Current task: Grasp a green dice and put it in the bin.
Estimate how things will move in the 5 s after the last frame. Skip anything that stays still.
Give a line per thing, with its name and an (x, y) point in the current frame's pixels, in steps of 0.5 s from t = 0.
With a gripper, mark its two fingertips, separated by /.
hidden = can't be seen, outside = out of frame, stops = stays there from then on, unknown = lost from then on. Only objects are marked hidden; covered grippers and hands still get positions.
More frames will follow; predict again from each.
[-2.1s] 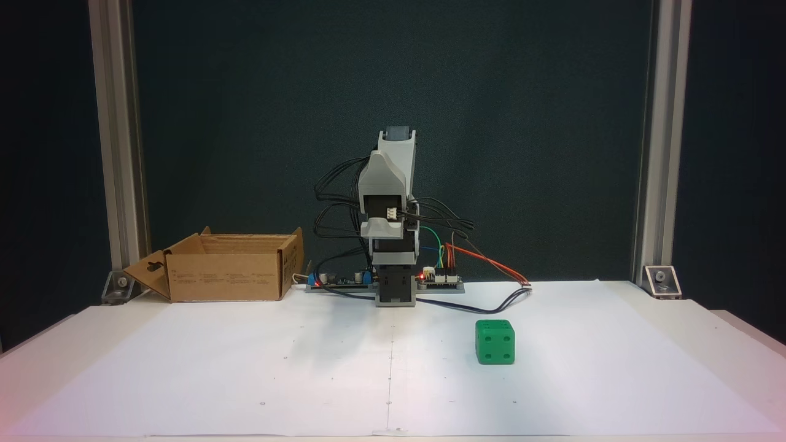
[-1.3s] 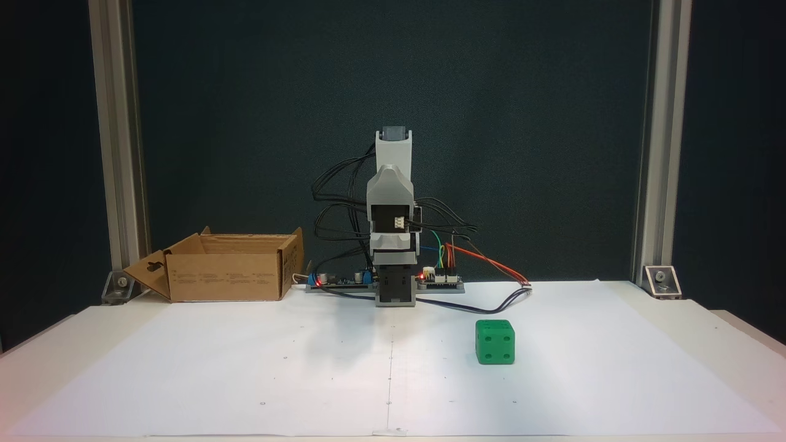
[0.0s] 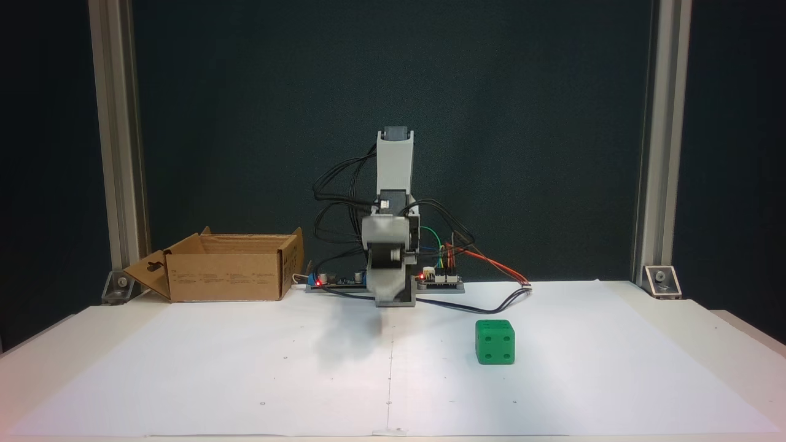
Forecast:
grey robot gripper: (383, 226)/(384, 302) (392, 211)/(392, 277) (435, 211)/(431, 237) (479, 215)/(466, 229) (514, 230)/(495, 233) (511, 280)/(498, 269) (500, 285)/(491, 274) (470, 297)/(467, 286) (484, 312)/(476, 301) (482, 315)/(475, 303) (488, 317)/(481, 306)

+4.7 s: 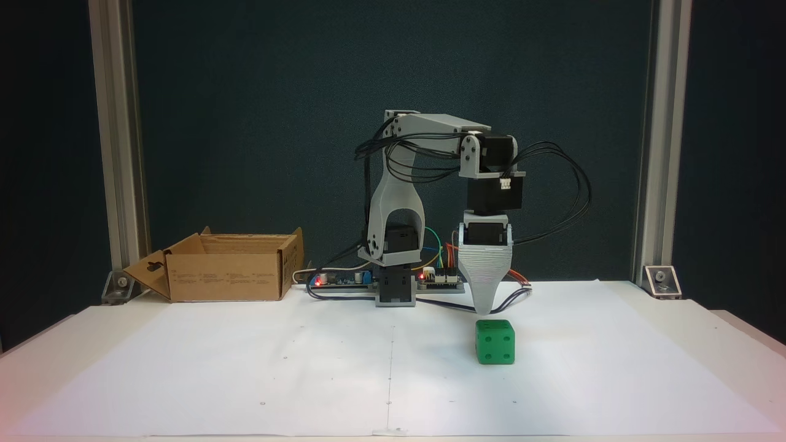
green dice: (495, 343) (495, 343) (495, 343) (495, 343) (491, 317) (467, 265) (336, 208) (234, 195) (249, 221) (233, 255) hidden
grey robot gripper: (483, 313)/(476, 302) (491, 319)/(484, 309) (492, 342)/(486, 327) (491, 365)/(488, 344) (486, 339)/(486, 321) (457, 283)/(468, 271) (316, 217)/(346, 221) (212, 197)/(250, 211) (231, 223)/(265, 230) (215, 219)/(260, 231) (255, 138)/(294, 179)

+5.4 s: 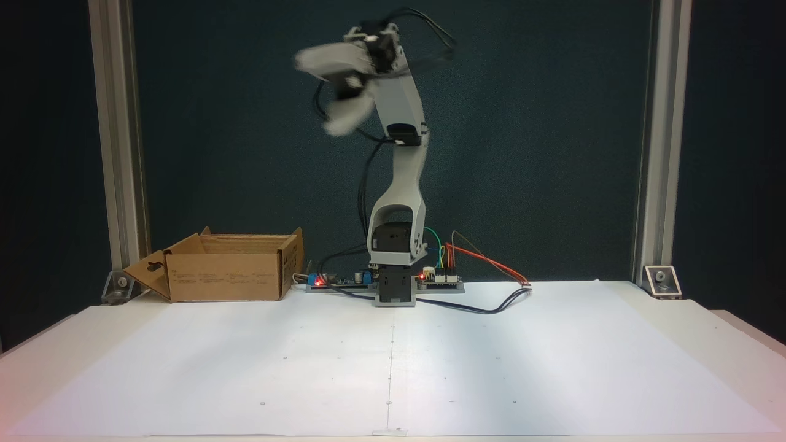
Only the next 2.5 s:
grey robot gripper: (298, 60)/(329, 129) (387, 141)/(396, 213) (381, 202)/(387, 273) (378, 194)/(382, 269) (380, 166)/(381, 240) (381, 149)/(381, 222)

